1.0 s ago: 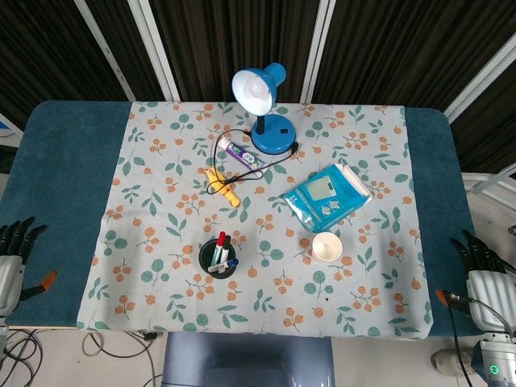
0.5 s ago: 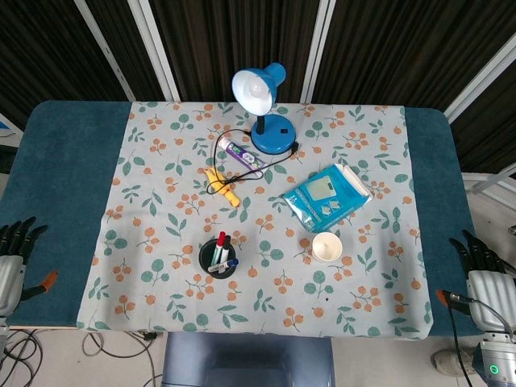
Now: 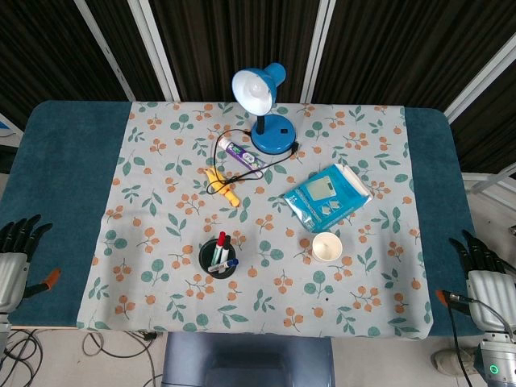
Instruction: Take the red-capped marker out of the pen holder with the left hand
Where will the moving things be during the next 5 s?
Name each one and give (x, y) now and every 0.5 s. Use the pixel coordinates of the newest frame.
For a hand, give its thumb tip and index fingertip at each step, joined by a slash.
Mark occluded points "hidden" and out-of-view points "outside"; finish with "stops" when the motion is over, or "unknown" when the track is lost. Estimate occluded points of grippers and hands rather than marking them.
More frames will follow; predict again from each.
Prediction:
red-capped marker: (218, 250) (218, 250) (218, 250) (218, 250) (218, 250) (218, 250) (218, 250) (218, 249) (218, 250) (216, 242) (191, 233)
left robot hand: (59, 270)/(52, 225) (64, 263)/(58, 219) (127, 233)/(139, 197) (185, 241)/(198, 211) (205, 247)/(215, 222) (213, 248)/(222, 229) (219, 248)/(226, 233) (220, 248)/(225, 235) (218, 248)/(223, 237) (214, 242)/(219, 232) (187, 234)/(191, 224)

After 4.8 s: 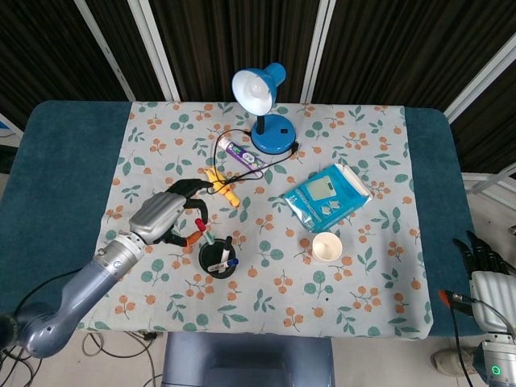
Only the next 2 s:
red-capped marker: (206, 232) (170, 235) (173, 253) (181, 259) (198, 248)
left robot hand: (202, 232)/(205, 223) (166, 236)/(169, 227) (169, 252)/(173, 244) (180, 257)/(183, 248) (188, 245)/(196, 196)

